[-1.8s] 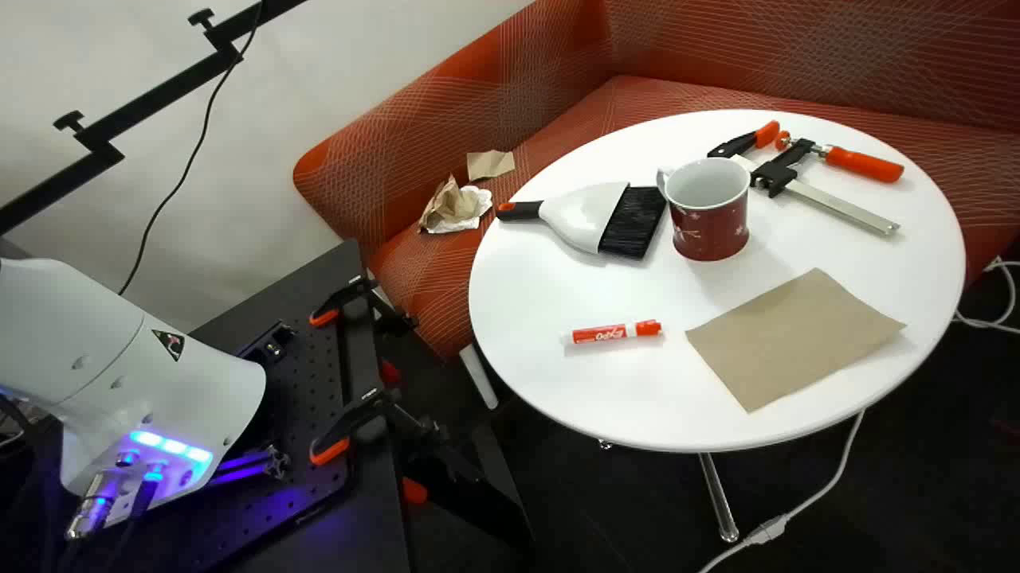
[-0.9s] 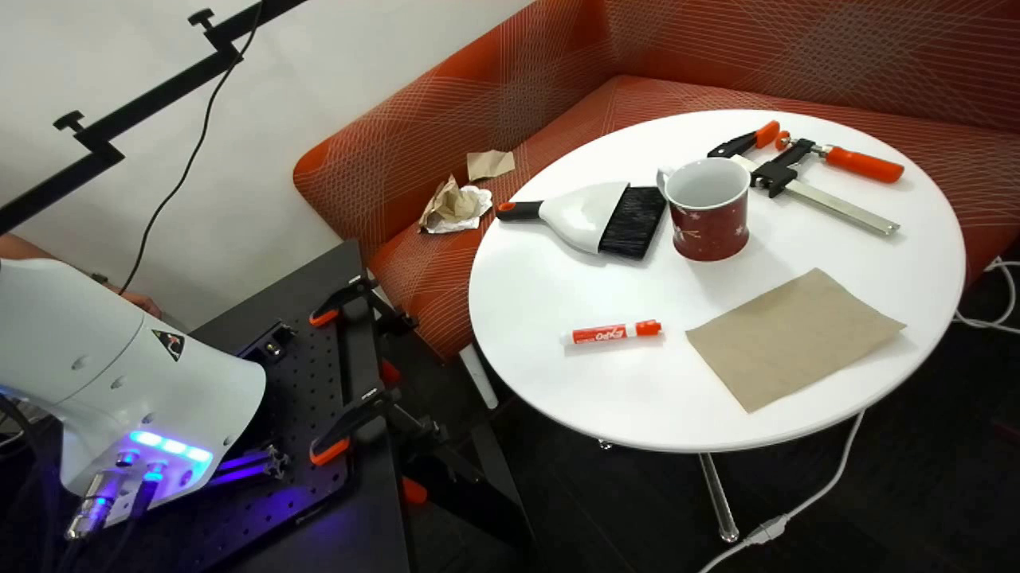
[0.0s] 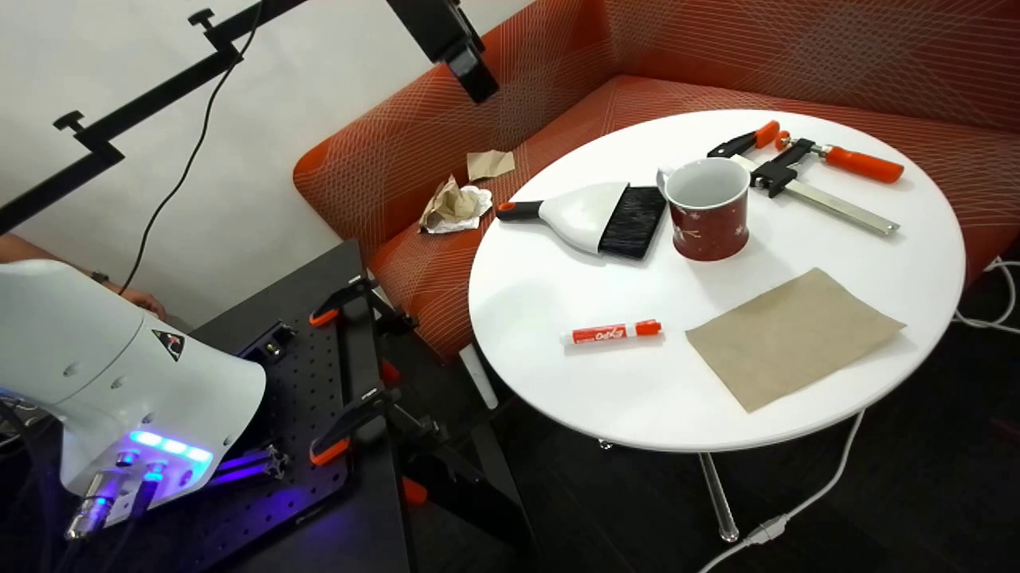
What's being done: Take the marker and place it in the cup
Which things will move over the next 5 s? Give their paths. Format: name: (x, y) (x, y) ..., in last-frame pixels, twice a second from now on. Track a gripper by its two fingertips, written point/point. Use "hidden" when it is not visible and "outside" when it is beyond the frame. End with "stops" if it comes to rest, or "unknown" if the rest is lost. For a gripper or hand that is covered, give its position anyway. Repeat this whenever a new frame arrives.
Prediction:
red Expo marker: (612, 333) (612, 333) (612, 333) (612, 333) (612, 333) (612, 333) (612, 325) (613, 307) (613, 288) (598, 233) (569, 132)
gripper: (490, 88)/(476, 53) (504, 179)/(498, 130) (504, 183)/(499, 133) (522, 260)/(518, 204) (571, 320)/(565, 260) (608, 355)/(599, 294) (623, 367)/(613, 311) (628, 356)/(624, 333) (632, 330)/(629, 318) (621, 232)/(616, 223) (587, 123)/(580, 117)

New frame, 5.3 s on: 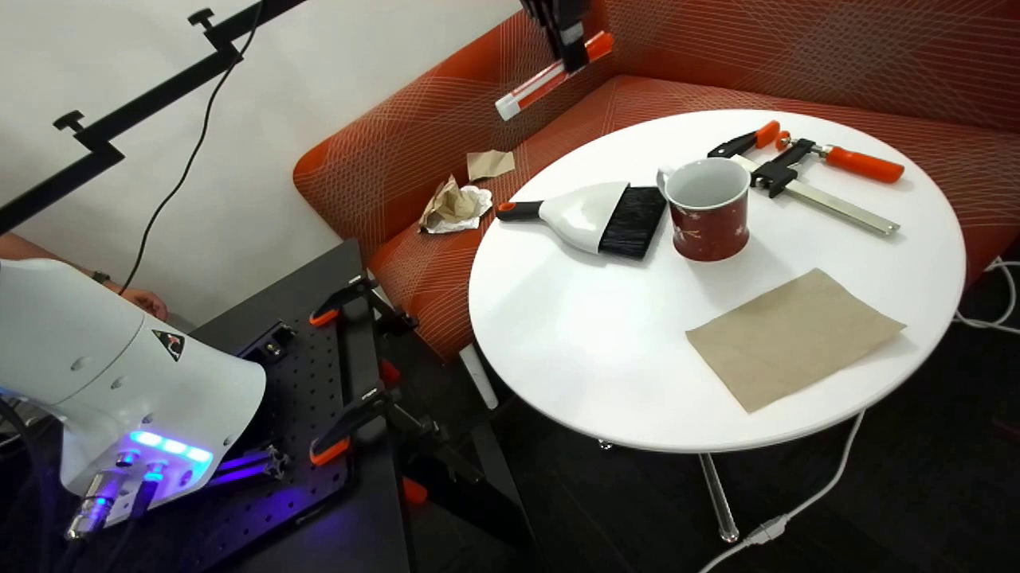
red Expo marker: (555, 76) (587, 63) (619, 50) (668, 32) (705, 43) (713, 78) (720, 89) (718, 104) (708, 135) (705, 163) (707, 178)
gripper: (579, 67)/(571, 64) (579, 62)/(570, 59) (625, 31)/(617, 31) outside (725, 19)/(725, 16) (720, 72)/(725, 67) (723, 76)/(728, 72) (723, 90)/(727, 85) (713, 122)/(716, 117) (711, 149)/(713, 143) (709, 166)/(712, 157)

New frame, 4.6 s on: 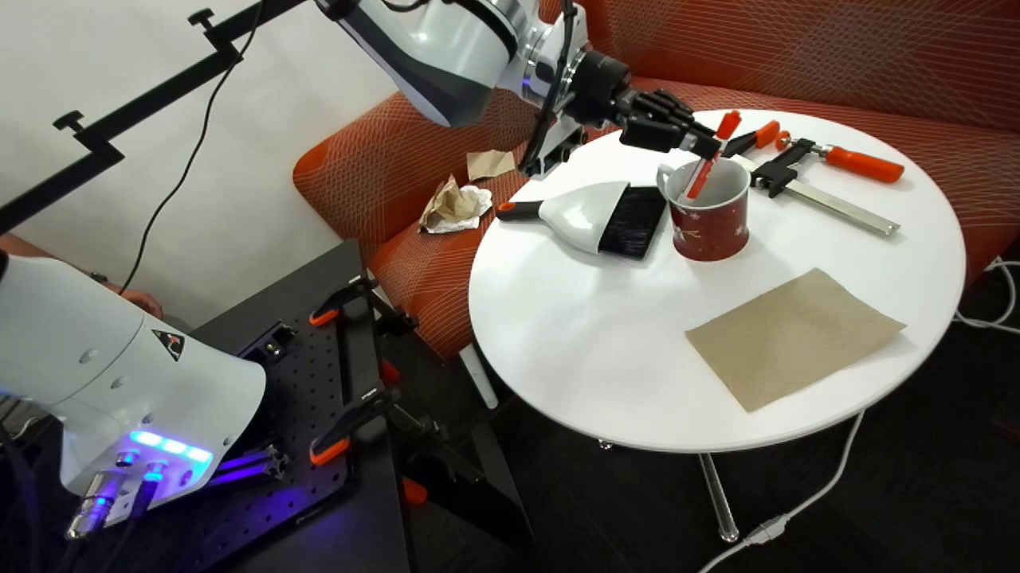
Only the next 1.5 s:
red Expo marker: (704, 169) (707, 180) (710, 192) (712, 202)
gripper: (712, 152)/(714, 146) (708, 166)/(713, 154) (703, 122)/(718, 99) (710, 59)/(727, 35)

